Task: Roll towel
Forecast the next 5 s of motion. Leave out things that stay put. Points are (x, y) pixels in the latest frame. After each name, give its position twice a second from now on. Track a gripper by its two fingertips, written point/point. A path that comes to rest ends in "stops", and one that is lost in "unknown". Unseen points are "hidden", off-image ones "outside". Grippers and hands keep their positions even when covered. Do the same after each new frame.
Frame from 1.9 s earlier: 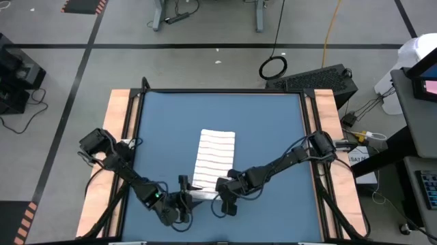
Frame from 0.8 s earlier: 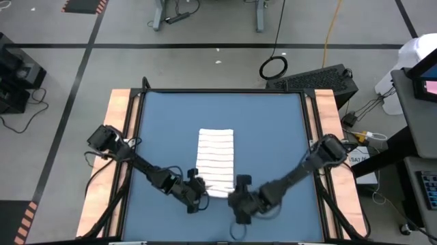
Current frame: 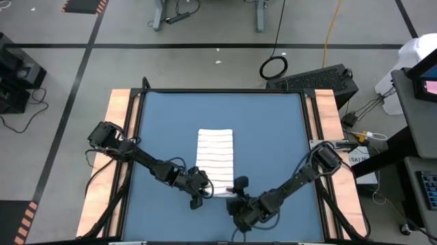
robot's left gripper: (206, 191)/(207, 195) (207, 191)/(207, 195) (206, 188)/(206, 196) (200, 187)/(200, 199) (203, 187)/(203, 198) (202, 185)/(202, 190) (200, 188)/(201, 192) (200, 190)/(200, 193) (199, 187)/(199, 190) (196, 189)/(196, 198) (199, 191)/(199, 201)
robot's right gripper: (227, 198)/(227, 189) (227, 193)/(228, 184) (228, 194)/(228, 190) (228, 195)/(228, 192) (228, 194)/(228, 191) (228, 193)/(228, 187) (232, 198)/(230, 187) (229, 187)/(228, 178) (227, 189)/(227, 187) stops

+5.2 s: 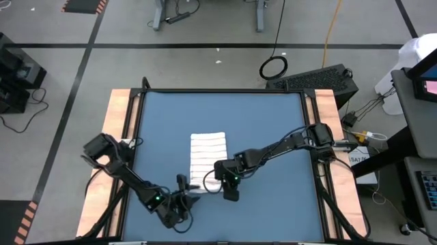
white striped towel: (208, 163) (208, 161) (208, 162) (207, 163) (206, 164) (205, 166) (203, 168) (203, 167) (201, 167) (200, 170) (200, 172)
robot's left gripper: (200, 187)/(200, 197) (198, 182)/(199, 188) (196, 187)/(197, 190) (196, 188)/(197, 191) (196, 188)/(197, 191) (195, 187)/(196, 194) (194, 188)/(195, 201) (198, 187)/(200, 197) (197, 194)/(197, 196) (195, 196)/(196, 200) (195, 198)/(196, 202)
robot's right gripper: (225, 191)/(225, 189) (225, 191)/(225, 187) (227, 194)/(227, 183) (221, 194)/(222, 183) (221, 192)/(221, 182) (222, 192)/(223, 187) (222, 193)/(222, 191) (222, 190)/(222, 189) (222, 188)/(222, 184) (223, 201)/(223, 189) (220, 204)/(219, 192)

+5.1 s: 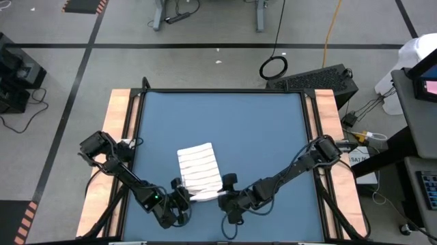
robot's left gripper: (195, 198)/(196, 202) (195, 198)/(195, 202) (197, 193)/(199, 206) (197, 197)/(198, 214) (197, 200)/(198, 215) (197, 202)/(198, 213) (195, 200)/(196, 206) (193, 202)/(194, 205) (194, 201)/(194, 204) (193, 200)/(194, 204) (196, 198)/(197, 211)
robot's right gripper: (219, 203)/(218, 192) (217, 197)/(217, 189) (221, 196)/(221, 195) (222, 200)/(222, 198) (222, 201)/(223, 199) (222, 200)/(222, 198) (222, 205)/(221, 197) (220, 215)/(218, 202) (216, 205)/(215, 194) (216, 202)/(216, 196) (217, 203)/(217, 199)

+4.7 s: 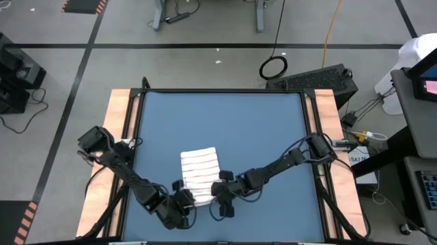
robot's left gripper: (195, 201)/(196, 208) (196, 199)/(196, 213) (196, 201)/(197, 210) (193, 207)/(194, 210) (192, 206)/(193, 209) (192, 206)/(193, 210) (192, 206)/(193, 210) (192, 200)/(194, 211) (197, 201)/(198, 217) (193, 198)/(194, 209) (191, 200)/(191, 207)
robot's right gripper: (217, 202)/(217, 198) (218, 204)/(219, 201) (219, 203)/(219, 200) (219, 204)/(218, 196) (224, 211)/(223, 200) (219, 205)/(218, 195) (218, 204)/(217, 196) (217, 198)/(217, 194) (218, 201)/(218, 199) (218, 202)/(219, 199) (219, 207)/(219, 200)

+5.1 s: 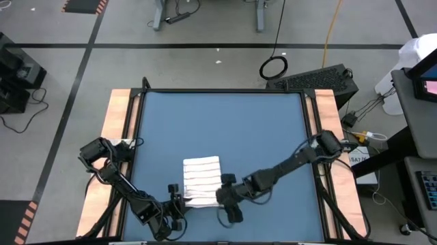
robot's left gripper: (191, 201)/(191, 207) (191, 201)/(192, 207) (190, 202)/(191, 208) (192, 200)/(193, 208) (192, 196)/(193, 210) (195, 196)/(197, 210) (194, 195)/(195, 203) (194, 194)/(195, 201) (194, 193)/(195, 200) (196, 193)/(197, 200) (196, 186)/(198, 196)
robot's right gripper: (220, 209)/(219, 199) (219, 213)/(217, 200) (215, 204)/(214, 192) (215, 201)/(215, 190) (216, 197)/(216, 193) (216, 196)/(217, 193) (216, 196)/(217, 192) (219, 202)/(217, 192) (219, 206)/(216, 195) (215, 197)/(214, 186) (216, 196)/(216, 190)

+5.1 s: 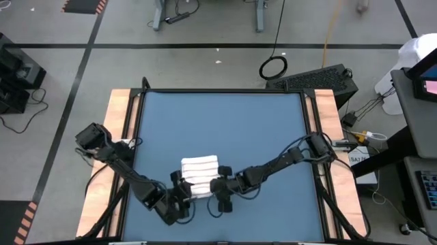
robot's left gripper: (195, 185)/(198, 197) (192, 192)/(193, 206) (192, 193)/(194, 202) (192, 192)/(193, 197) (194, 191)/(194, 197) (194, 190)/(195, 195) (194, 189)/(195, 195) (195, 186)/(196, 192) (192, 191)/(194, 204) (194, 191)/(195, 204) (195, 193)/(195, 196)
robot's right gripper: (216, 197)/(216, 191) (216, 198)/(217, 193) (217, 198)/(217, 194) (218, 202)/(217, 192) (221, 206)/(219, 194) (220, 198)/(219, 188) (219, 196)/(218, 187) (217, 193)/(217, 189) (218, 195)/(218, 191) stops

